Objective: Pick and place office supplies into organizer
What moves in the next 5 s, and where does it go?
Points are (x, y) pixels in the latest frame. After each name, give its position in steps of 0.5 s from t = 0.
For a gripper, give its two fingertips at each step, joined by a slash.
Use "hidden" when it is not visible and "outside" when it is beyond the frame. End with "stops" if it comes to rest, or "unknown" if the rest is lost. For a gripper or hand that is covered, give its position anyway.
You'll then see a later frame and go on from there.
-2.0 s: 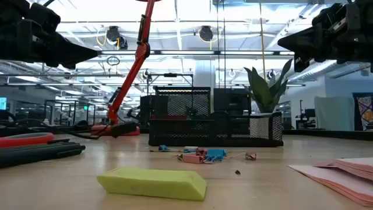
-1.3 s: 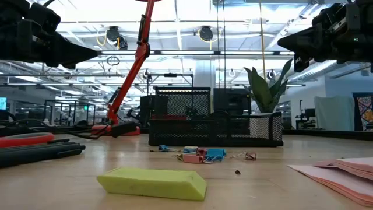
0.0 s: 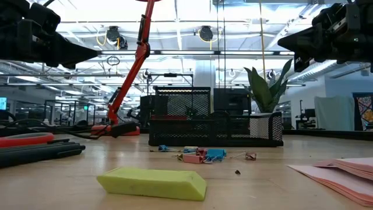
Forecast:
robot's left gripper: (98, 55)/(97, 55) (98, 55)/(97, 55) (98, 55)/(97, 55) (98, 55)/(97, 55) (98, 55)/(97, 55) (98, 55)/(97, 55) (98, 55)/(97, 55) (98, 55)/(97, 55) (98, 55)/(97, 55) (98, 52)/(97, 52) (98, 45)/(98, 45)

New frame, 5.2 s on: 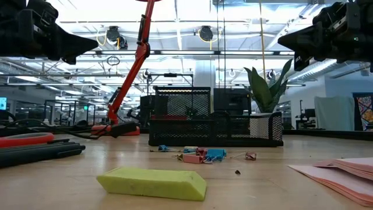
robot's left gripper: (98, 45)/(98, 45) (98, 46)/(97, 45) (95, 47)/(94, 46) (91, 25)/(90, 24) (109, 24)/(108, 23) (117, 27)/(116, 26) (132, 29)/(130, 28) (159, 31)/(156, 26) (184, 69)/(156, 7) (149, 123)/(108, 102) (173, 103)/(137, 80)
robot's right gripper: (277, 51)/(277, 51) (277, 51)/(277, 51) (277, 52)/(276, 52) (277, 52)/(276, 52) (280, 51)/(279, 51) (277, 45)/(274, 47) (274, 47)/(271, 50) (271, 50)/(269, 53) (271, 51)/(268, 55) stops

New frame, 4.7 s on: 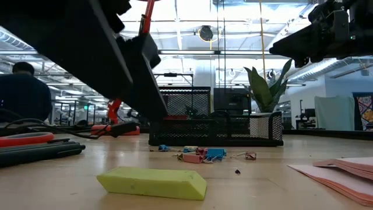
yellow-green eraser: (152, 183) (152, 183) (152, 183) (152, 183) (152, 183) (151, 175) (166, 139) (181, 103) (193, 83) (188, 115) (186, 133)
robot's left gripper: (161, 107)/(118, 77) (180, 143)/(137, 146) (165, 173)/(112, 206) (159, 186)/outside (153, 191)/(134, 206) (158, 171)/(143, 179) (174, 75)/(167, 72) (187, 48)/(185, 46) (198, 82)/(198, 81) (193, 118)/(193, 120) (191, 117)/(192, 122)

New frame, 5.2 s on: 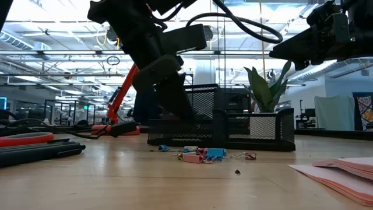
black mesh desk organizer: (218, 121) (221, 121) (221, 121) (221, 121) (221, 121) (221, 121) (221, 121) (211, 121) (206, 121) stops
robot's left gripper: (192, 115)/(192, 121) (207, 71)/(209, 72) (204, 16)/(203, 16) (174, 73)/(174, 72) (176, 88)/(176, 88) (181, 82)/(181, 82) (182, 80)/(181, 80) (182, 80)/(182, 80) (182, 80)/(181, 80) (184, 76)/(184, 76) (152, 19)/(151, 18)
robot's right gripper: (271, 57)/(268, 61) (271, 58)/(268, 62) (283, 49)/(279, 52) (299, 47)/(299, 47) (289, 80)/(289, 80) (293, 108)/(293, 108) (295, 131)/(295, 131) (276, 141)/(276, 141) (266, 138)/(266, 138) (270, 117)/(270, 117) (253, 140)/(253, 140)

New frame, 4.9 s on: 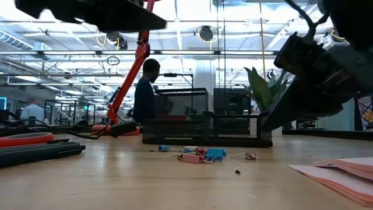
pink sticky note pad: (353, 167) (353, 167) (353, 167) (353, 167) (353, 167) (353, 167) (352, 168) (353, 169) (357, 138) (314, 113) (272, 87)
robot's left gripper: (164, 23)/(163, 23) (120, 23)/(119, 22) (115, 30)/(114, 29) (123, 24)/(123, 23) (122, 28)/(121, 27) (122, 29)/(121, 28) stops
robot's right gripper: (256, 140)/(256, 140) (246, 118)/(245, 118) (289, 13)/(277, 25) outside/(359, 15) outside/(351, 119) outside/(360, 186) outside/(368, 196) outside outside (316, 70)/(315, 70) (268, 61)/(268, 61)

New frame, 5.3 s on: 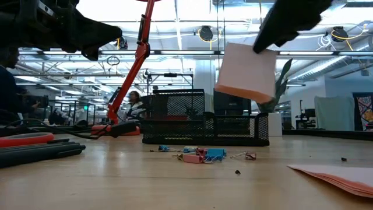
pink sticky note pad: (246, 72) (242, 87) (237, 103) (237, 115) (237, 127) (237, 135) (237, 137) stops
robot's right gripper: (248, 61)/(248, 61) (236, 79)/(236, 79) (238, 93)/(238, 93) (236, 102)/(236, 102) (235, 127)/(235, 127) (231, 126)/(231, 127) (234, 57)/(230, 67) outside outside (353, 20)/(316, 39) outside/(311, 82)

